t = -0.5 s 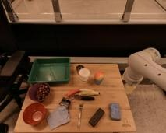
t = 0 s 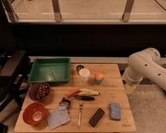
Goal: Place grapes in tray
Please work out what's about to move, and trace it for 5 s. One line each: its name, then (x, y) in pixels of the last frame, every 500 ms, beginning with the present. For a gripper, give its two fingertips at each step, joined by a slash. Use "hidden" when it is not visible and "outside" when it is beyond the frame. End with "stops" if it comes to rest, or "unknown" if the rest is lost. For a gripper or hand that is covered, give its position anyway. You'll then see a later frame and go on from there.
robot's right gripper: (127, 95)/(123, 79) (127, 95)/(123, 79) (127, 95)/(123, 79) (127, 95)/(123, 79) (126, 94)/(121, 79) (110, 94)/(102, 79) (101, 96)/(90, 81) (95, 93)/(84, 79) (75, 88)/(63, 76) (66, 87)/(53, 76) (62, 88)/(49, 78)

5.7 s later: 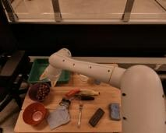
bunch of dark red grapes: (43, 92) (43, 92) (43, 92) (43, 92) (41, 93) (39, 94) (38, 93) (41, 87) (49, 77) (55, 71) (59, 72)
robot's right gripper: (54, 87)/(41, 79) (54, 87)/(41, 79) (50, 88)/(37, 80) (47, 91)/(35, 83) (48, 94)/(35, 87) (44, 97)/(35, 92) (40, 93)/(39, 93) (42, 86)/(41, 85) (49, 74)/(48, 73) (60, 66)/(59, 65) (64, 72)/(59, 65)

